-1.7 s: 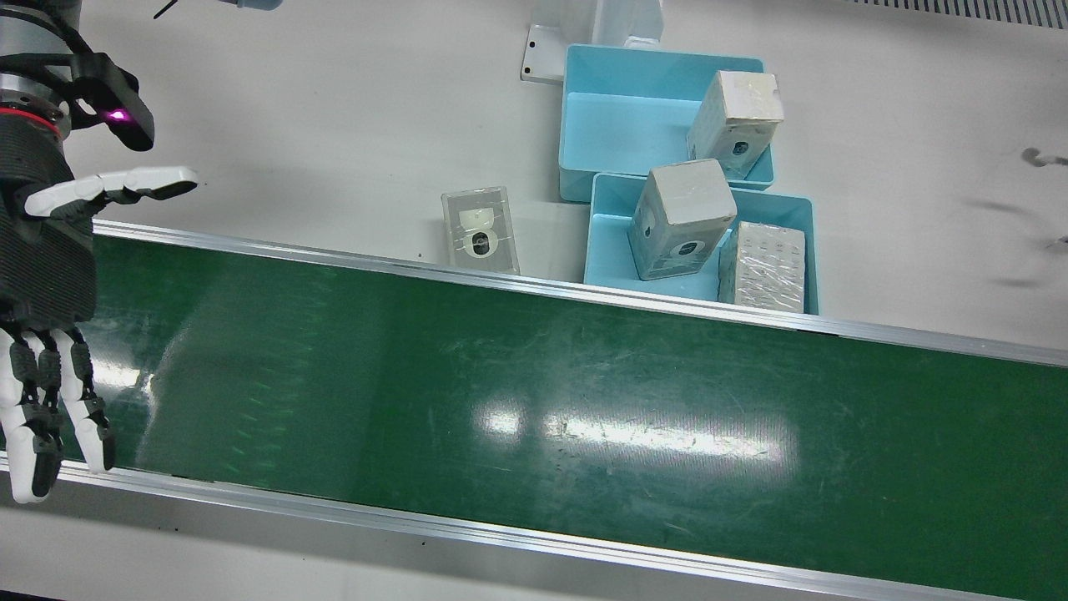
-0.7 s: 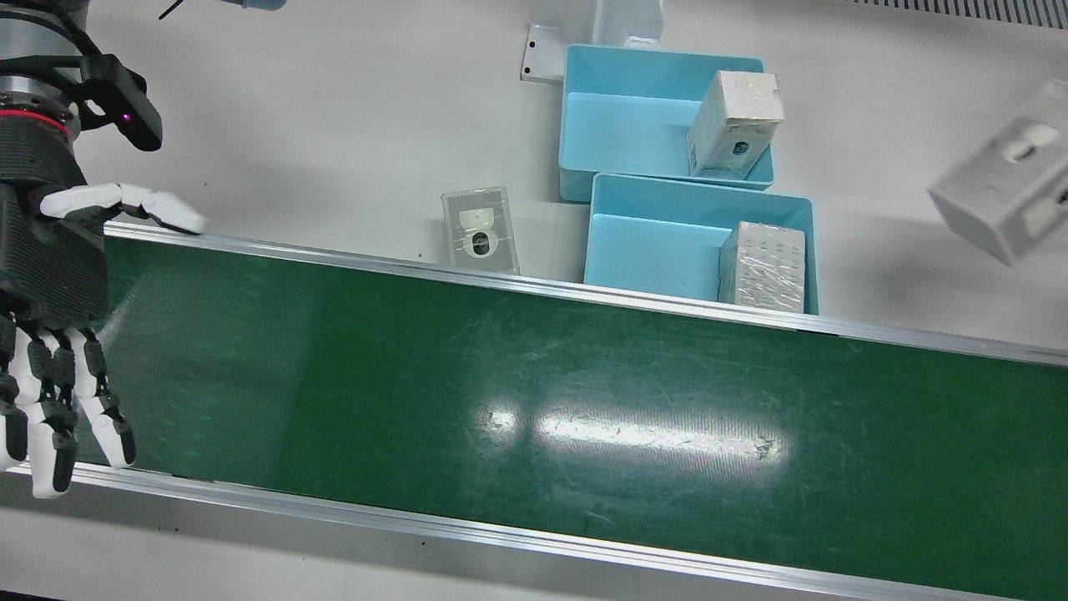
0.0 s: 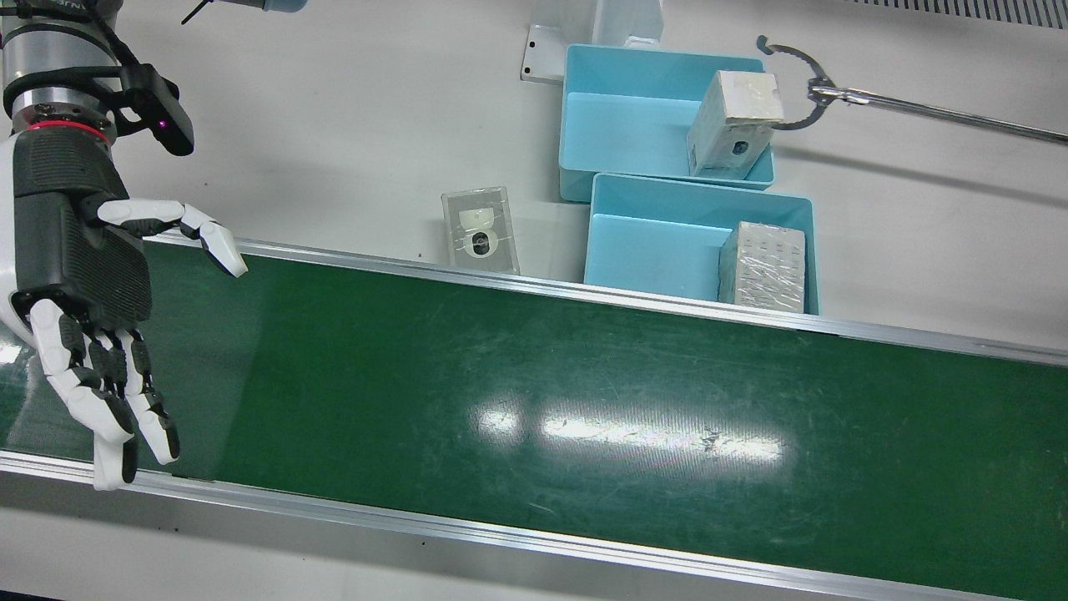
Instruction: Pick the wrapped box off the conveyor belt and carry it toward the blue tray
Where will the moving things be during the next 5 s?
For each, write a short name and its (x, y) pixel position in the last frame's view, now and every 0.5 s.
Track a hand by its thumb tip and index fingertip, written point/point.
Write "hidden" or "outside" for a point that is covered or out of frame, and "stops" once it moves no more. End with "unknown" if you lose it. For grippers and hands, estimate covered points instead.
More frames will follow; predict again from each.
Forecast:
large plastic-wrapped white box: hidden hidden hidden (1045, 470) (1024, 462) (996, 454) (961, 447) (921, 441) (881, 435) (839, 429) (795, 423)
metal reacher claw tool: (893, 99) (919, 128) (946, 158) (970, 184) stops
white and black robot hand: (242, 270)/(127, 436) (245, 273)/(134, 436) (249, 276)/(142, 437) (253, 277)/(148, 438) (259, 264)/(146, 439) (265, 252)/(151, 442) (273, 243)/(163, 449) (289, 256)/(191, 455) (305, 269)/(219, 460) (317, 276)/(239, 460) (325, 280)/(254, 455)

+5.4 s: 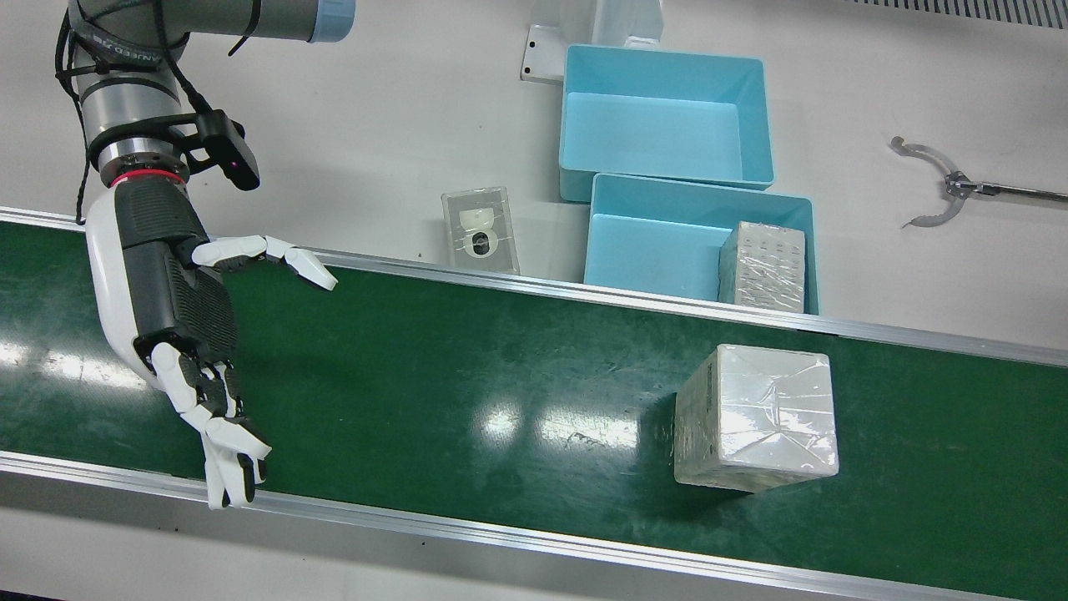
large plastic-wrapped white box: (758, 417) (709, 410) (663, 404) (618, 398) (574, 391) (523, 385) (479, 379) (443, 372) (407, 366) (451, 301) (494, 235)
white and black robot hand: (332, 284)/(267, 451) (336, 273)/(272, 445) (341, 276)/(279, 445) (347, 289)/(289, 449) (353, 302)/(299, 454) (384, 300)/(333, 461) (410, 292)/(360, 463) (428, 281)/(377, 458) (446, 270)/(394, 452) (445, 208)/(428, 357) (444, 146)/(462, 262)

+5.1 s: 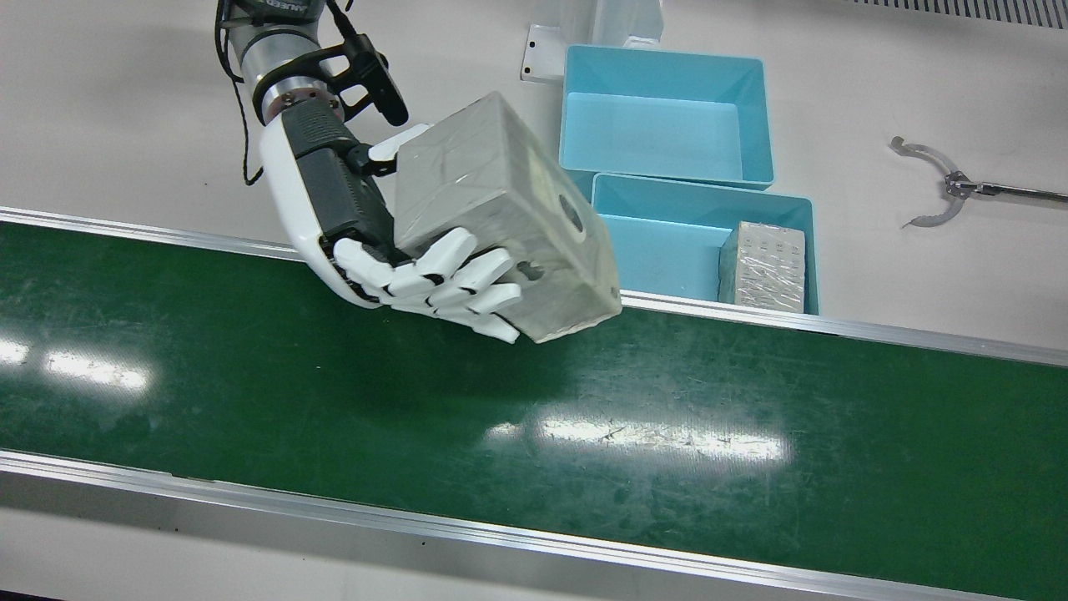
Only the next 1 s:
large plastic-wrapped white box: (506, 219) (613, 174) (704, 137)
white and black robot hand: (444, 130)/(471, 237) (563, 98)/(600, 177) (664, 70)/(709, 127)

